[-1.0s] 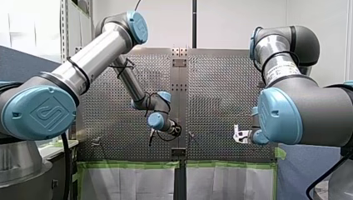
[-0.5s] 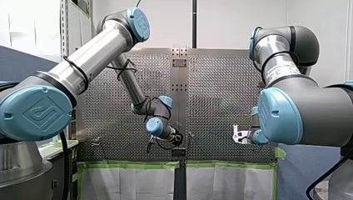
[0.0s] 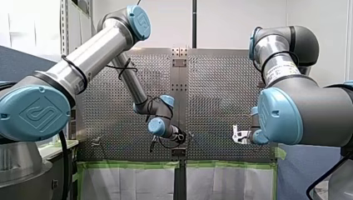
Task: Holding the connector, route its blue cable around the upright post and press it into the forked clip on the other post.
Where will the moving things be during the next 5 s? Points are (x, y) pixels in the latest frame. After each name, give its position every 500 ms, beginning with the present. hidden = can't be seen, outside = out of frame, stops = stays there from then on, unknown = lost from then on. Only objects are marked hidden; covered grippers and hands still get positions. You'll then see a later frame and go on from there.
thin blue cable with connector: (145, 148) (145, 148) (146, 148) (150, 146) (155, 145) (158, 144) (161, 143) (162, 141) stops
robot's left gripper: (185, 139) (185, 138) (185, 138) (188, 135) (191, 130) (184, 119) (178, 113) (173, 103) (167, 94) (167, 99) (168, 95)
robot's right gripper: (247, 137) (246, 137) (246, 137) (246, 137) (245, 137) (244, 138) (242, 137) (242, 138) (240, 138) (235, 130) (230, 118)

